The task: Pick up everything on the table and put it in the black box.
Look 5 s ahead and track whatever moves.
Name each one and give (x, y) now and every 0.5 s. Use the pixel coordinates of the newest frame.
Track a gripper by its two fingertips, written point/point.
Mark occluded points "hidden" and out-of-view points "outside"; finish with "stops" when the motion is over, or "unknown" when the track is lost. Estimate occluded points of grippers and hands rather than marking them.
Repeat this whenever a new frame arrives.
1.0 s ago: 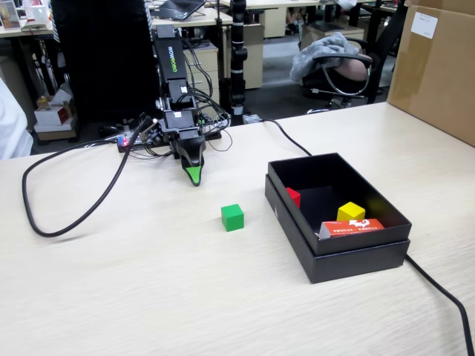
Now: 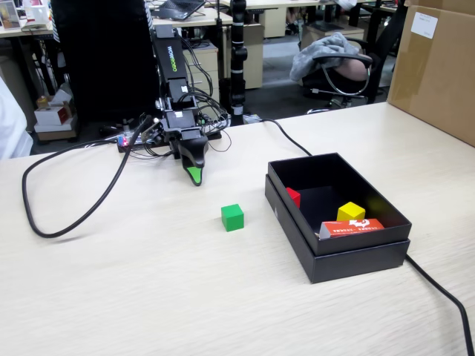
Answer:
green cube: (232, 217) (232, 217) (232, 217) (232, 217) (232, 217) (233, 218) (255, 172) (311, 173) (316, 194) (318, 199) (318, 199)
robot gripper: (197, 185)/(199, 185) (196, 175)/(201, 175) (206, 177)/(217, 188) (220, 211)/(234, 230) (226, 220)/(243, 238) (228, 222)/(236, 234) (249, 176)/(263, 184) (302, 173)/(324, 174) (308, 192)/(329, 198) (297, 140)/(325, 128) (232, 143)/(243, 132)

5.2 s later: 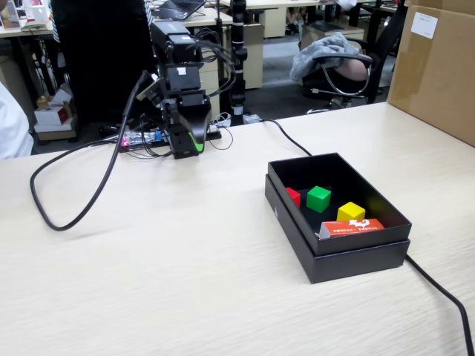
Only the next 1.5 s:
robot gripper: (200, 152)/(202, 144) (196, 173)/(194, 161) (196, 183)/(195, 179) (196, 185)/(197, 185)

